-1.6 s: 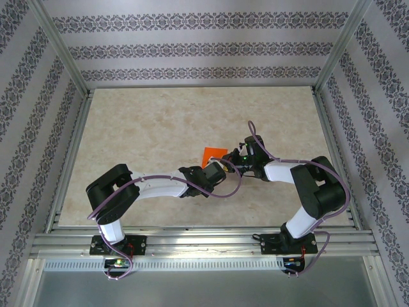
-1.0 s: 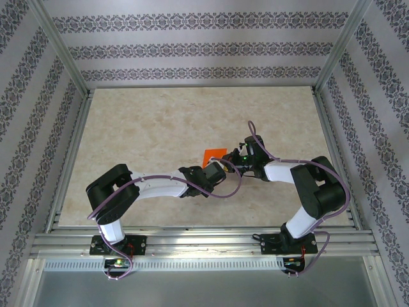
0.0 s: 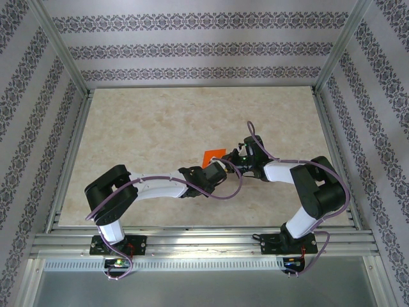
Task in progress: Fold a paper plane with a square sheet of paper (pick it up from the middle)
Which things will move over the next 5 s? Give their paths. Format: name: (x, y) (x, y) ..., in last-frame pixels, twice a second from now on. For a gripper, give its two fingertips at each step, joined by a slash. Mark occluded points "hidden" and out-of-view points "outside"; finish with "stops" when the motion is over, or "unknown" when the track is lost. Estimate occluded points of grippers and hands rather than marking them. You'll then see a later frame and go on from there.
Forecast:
robot's left gripper: (205, 178)/(208, 181) (205, 178)/(207, 179) (206, 178)/(206, 179) (207, 181)/(207, 181) (211, 180)/(211, 180) (211, 184)/(212, 184) (213, 185)/(214, 185) (215, 183)/(215, 183) stops
robot's right gripper: (218, 163)/(218, 164) (218, 163)/(218, 164) (228, 155)/(232, 161) (240, 154)/(246, 161) (238, 157)/(244, 164) (233, 162)/(239, 169) (227, 167)/(233, 173) (222, 169)/(226, 172) (223, 167)/(224, 168) (218, 167)/(220, 168) (216, 166)/(218, 167)

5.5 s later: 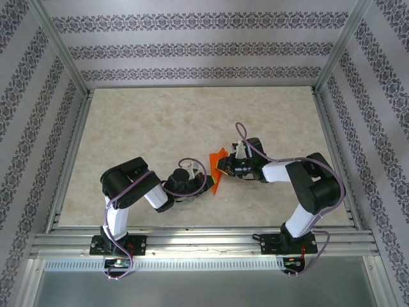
robot's left gripper: (215, 181)/(215, 180) (215, 181)/(215, 180) (216, 181)/(216, 181) (216, 181)/(216, 181) (215, 182)/(216, 181) (215, 184)/(217, 183) (215, 186)/(216, 185) (215, 187)/(216, 187) (215, 189)/(216, 189) (215, 192)/(215, 192) (215, 193)/(215, 193)

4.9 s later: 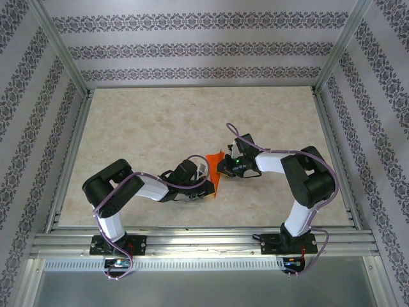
robot's left gripper: (214, 192)/(215, 192) (214, 193)/(216, 193) (214, 195)/(215, 194) (213, 195)/(215, 195) (209, 197)/(212, 196) (222, 182)/(223, 182) (220, 187)/(220, 187) (218, 189)/(218, 189) (216, 192)/(217, 192) stops

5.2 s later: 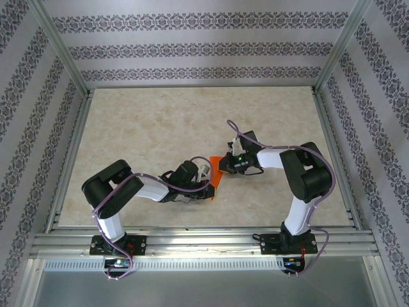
robot's left gripper: (215, 194)/(215, 194) (211, 198)/(211, 198) (214, 191)/(214, 191) (216, 182)/(216, 182) (214, 183)/(214, 183) (214, 185)/(214, 185) (214, 185)/(214, 185) (210, 188)/(211, 188) (212, 195)/(212, 195) (207, 201)/(207, 201) (210, 196)/(210, 196)
robot's right gripper: (218, 168)/(219, 169) (219, 166)/(220, 166) (220, 166)/(220, 166) (219, 166)/(220, 166) (221, 164)/(222, 164) (230, 152)/(231, 153) (217, 170)/(218, 171) stops

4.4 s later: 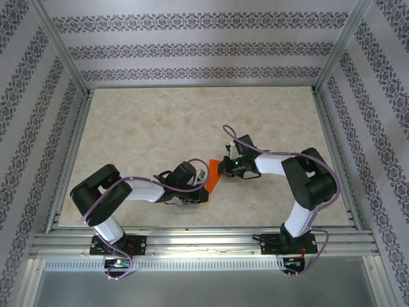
robot's left gripper: (208, 200)/(209, 200) (207, 201)/(207, 201) (213, 191)/(213, 191) (212, 191)/(213, 191) (214, 191)/(214, 191) (202, 173)/(206, 173) (204, 186)/(209, 185) (206, 187)/(210, 186) (207, 187)/(210, 186) (209, 186)/(212, 186) (215, 185)/(216, 185)
robot's right gripper: (218, 172)/(218, 172) (218, 172)/(218, 172) (218, 172)/(218, 172) (227, 163)/(227, 164) (235, 151)/(236, 152) (224, 171)/(228, 173) (225, 174)/(228, 176) (225, 176)/(229, 178) stops

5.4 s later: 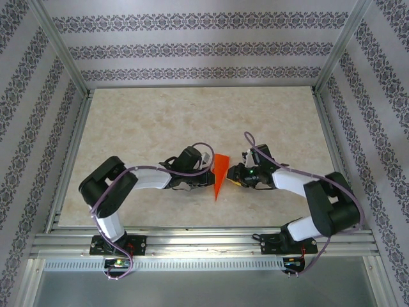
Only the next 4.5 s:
orange folded paper: (220, 173) (214, 170) (209, 168) (210, 171) (210, 174) (210, 174) (210, 175) (207, 171) (198, 162) (197, 163)
robot's left gripper: (215, 181)/(215, 181) (206, 173)/(207, 173) (205, 177)/(205, 177) (206, 181)/(206, 181) (207, 181)/(209, 180) (207, 183)/(209, 183) (209, 185)/(211, 184) (206, 182)/(206, 182) (195, 167)/(196, 167) (194, 169)/(195, 169)
robot's right gripper: (226, 176)/(231, 179) (220, 167)/(226, 171) (212, 170)/(215, 173) (212, 173)/(212, 174) (213, 176)/(213, 176) (213, 177)/(213, 177) (213, 177)/(213, 177) (214, 173)/(218, 175) (227, 163)/(232, 167) (227, 165)/(233, 169)

